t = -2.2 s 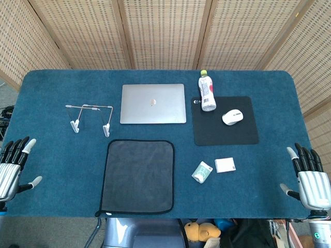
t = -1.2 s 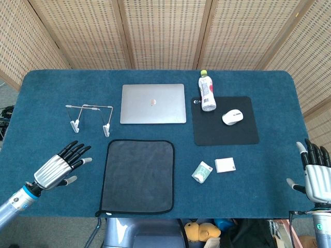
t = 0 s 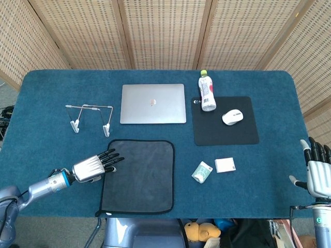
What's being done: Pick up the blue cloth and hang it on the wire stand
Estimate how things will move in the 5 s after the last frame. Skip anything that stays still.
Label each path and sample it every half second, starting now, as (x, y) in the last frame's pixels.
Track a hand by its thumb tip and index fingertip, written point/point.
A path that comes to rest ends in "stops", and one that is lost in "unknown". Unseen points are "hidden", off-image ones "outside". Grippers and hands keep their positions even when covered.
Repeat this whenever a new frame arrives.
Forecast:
blue and grey cloth: (138, 177) (138, 177) (138, 177) (138, 177) (138, 176) (139, 176) (142, 176) (145, 176) (149, 176) (152, 176) (155, 176)
left robot hand: (100, 178)/(114, 170) (102, 177)/(117, 168) (104, 177)/(119, 170) (107, 177)/(120, 170) (109, 176)/(121, 171) (111, 175)/(121, 172) (119, 175)/(128, 172) (133, 174)/(142, 173) (149, 173)/(157, 173) (158, 173)/(164, 173) (164, 173)/(170, 173)
right robot hand: (290, 177)/(302, 141) (290, 177)/(302, 141) (290, 177)/(302, 141) (290, 178)/(301, 141) (290, 178)/(300, 142) (289, 179)/(300, 142) (290, 179)/(301, 142) (292, 178)/(304, 141) (294, 177)/(307, 141) (295, 177)/(309, 140) (297, 177)/(312, 141)

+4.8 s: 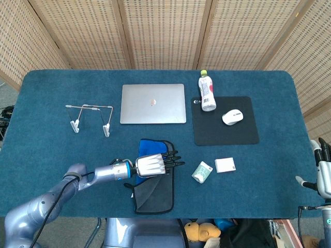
left robot hand: (162, 173)/(169, 173) (166, 174)/(172, 173) (163, 174)/(187, 168) (136, 179)/(152, 176) (136, 185)/(148, 183) (133, 185)/(144, 183) (133, 186)/(142, 185) (130, 185)/(139, 183) (133, 187)/(140, 185) (136, 187)/(142, 185) (145, 188)/(152, 187)

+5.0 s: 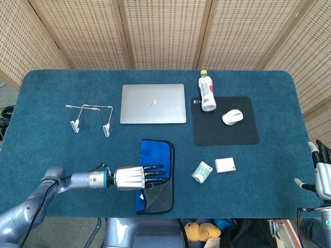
left robot hand: (145, 188)/(152, 187) (160, 196)/(168, 195) (172, 205)/(179, 204) (173, 204)/(200, 204) (170, 179)/(194, 172) (155, 143)/(169, 127) (151, 144)/(162, 128) (148, 145)/(158, 130) (145, 146)/(154, 132) (144, 148)/(151, 136) (142, 148)/(149, 136)

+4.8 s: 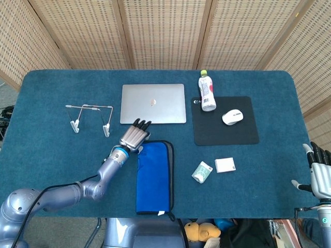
blue and grey cloth: (155, 177) (155, 177) (155, 177) (155, 179) (155, 179) (155, 172) (153, 154) (135, 126) (111, 103) (91, 97) (81, 100)
left robot hand: (142, 148)/(149, 136) (142, 148)/(149, 136) (144, 149)/(151, 138) (144, 150)/(148, 144) (145, 150)/(148, 144) (145, 142)/(149, 136) (142, 126)/(145, 120) (119, 103)/(121, 96) (92, 85)/(94, 77) (70, 83)/(71, 74) (55, 89)/(56, 81)
right robot hand: (292, 181)/(304, 145) (292, 181)/(304, 145) (292, 181)/(303, 145) (292, 181)/(303, 145) (292, 181)/(303, 145) (292, 181)/(303, 145) (292, 181)/(303, 144) (291, 181)/(302, 144) (290, 182)/(300, 145) (287, 183)/(297, 146) (285, 184)/(295, 146)

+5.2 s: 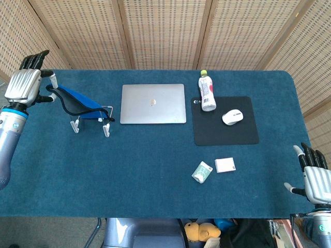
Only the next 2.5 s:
blue and grey cloth: (80, 104) (73, 113) (78, 119) (80, 120) (85, 115) (86, 114)
left robot hand: (54, 96)/(55, 87) (40, 117)/(41, 109) (52, 133)/(54, 126) (56, 136)/(60, 126) (54, 143)/(58, 113) (44, 155)/(40, 117)
right robot hand: (285, 184)/(294, 146) (282, 187)/(291, 148) (282, 189)/(291, 150) (283, 189)/(291, 151) stops

